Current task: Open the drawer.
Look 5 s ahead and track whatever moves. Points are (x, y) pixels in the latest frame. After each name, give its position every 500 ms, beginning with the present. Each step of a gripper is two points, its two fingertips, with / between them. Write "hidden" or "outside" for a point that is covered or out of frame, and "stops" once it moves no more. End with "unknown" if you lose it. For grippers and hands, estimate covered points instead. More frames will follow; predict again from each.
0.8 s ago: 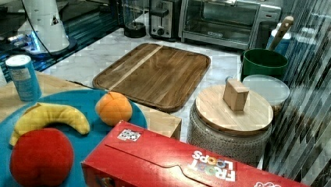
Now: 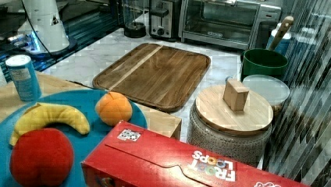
wooden drawer with black handle: (80, 143) (80, 143) (80, 143) (80, 143) (80, 143) (80, 143) (80, 143) (80, 143) (80, 143) (84, 139) (89, 132)
black robot gripper: outside outside (128, 32)/(154, 24) (123, 45)/(148, 36) (113, 67)/(139, 57) (109, 83)/(134, 74) (109, 96)/(133, 89) (108, 99)/(132, 93) (107, 102)/(132, 96) (111, 100)/(136, 95) (117, 96)/(143, 90)

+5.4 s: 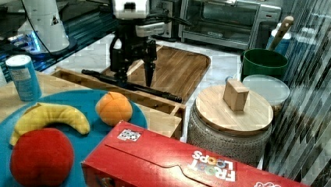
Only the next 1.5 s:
wooden drawer with black handle: (94, 127) (115, 103) (122, 95) (125, 92)
black robot gripper: (123, 92)/(148, 87) (140, 78)/(162, 74) (142, 73)/(163, 69) (141, 71)/(162, 67)

